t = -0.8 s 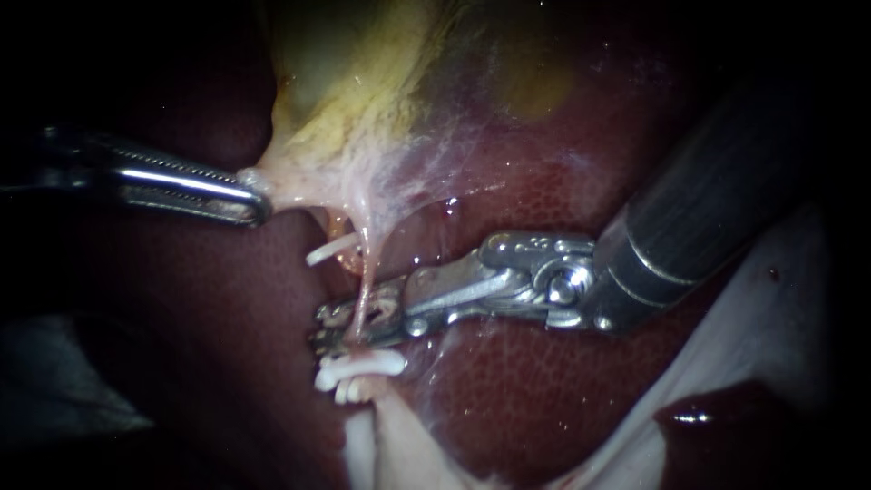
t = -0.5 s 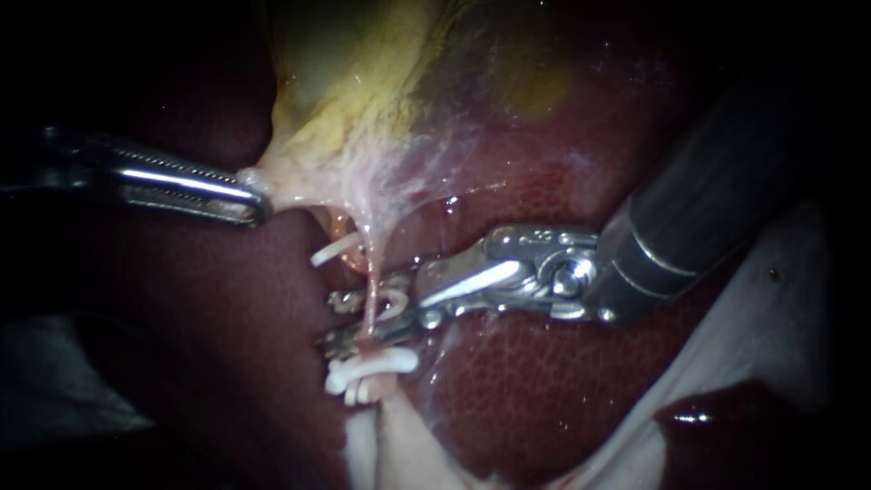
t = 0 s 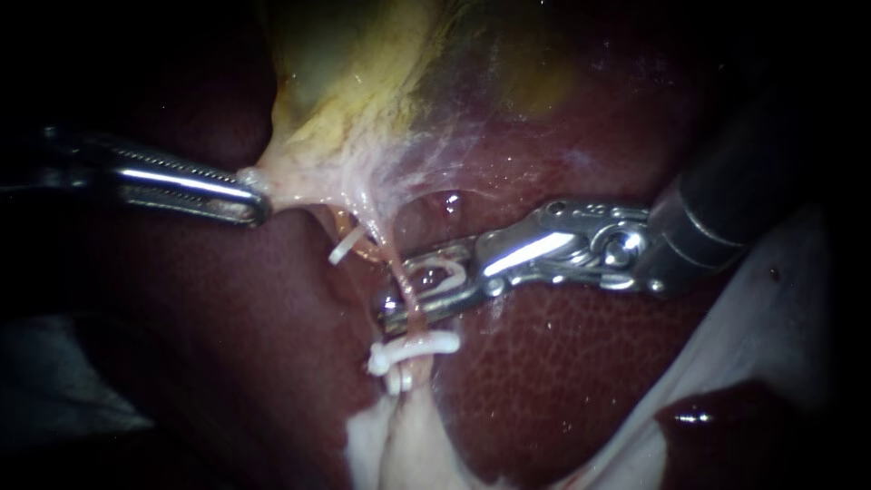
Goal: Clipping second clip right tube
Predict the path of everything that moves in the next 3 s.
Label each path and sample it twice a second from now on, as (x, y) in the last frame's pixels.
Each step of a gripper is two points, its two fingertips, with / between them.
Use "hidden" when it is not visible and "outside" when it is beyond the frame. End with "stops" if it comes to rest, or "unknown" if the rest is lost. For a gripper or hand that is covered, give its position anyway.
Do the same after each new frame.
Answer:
white surgical clip: (433, 280) (465, 268) (449, 293) (398, 319) (369, 339) (366, 346) (357, 346)
thin pink tissue tube: (404, 286) (389, 291) (385, 293) (376, 295) (372, 297) stops
right gripper: (391, 272)/(380, 324) (422, 259)/(416, 312) (400, 280)/(401, 338) (350, 304)/(349, 362) (320, 324)/(319, 384) (314, 342)/(316, 385) (305, 355)/(306, 372)

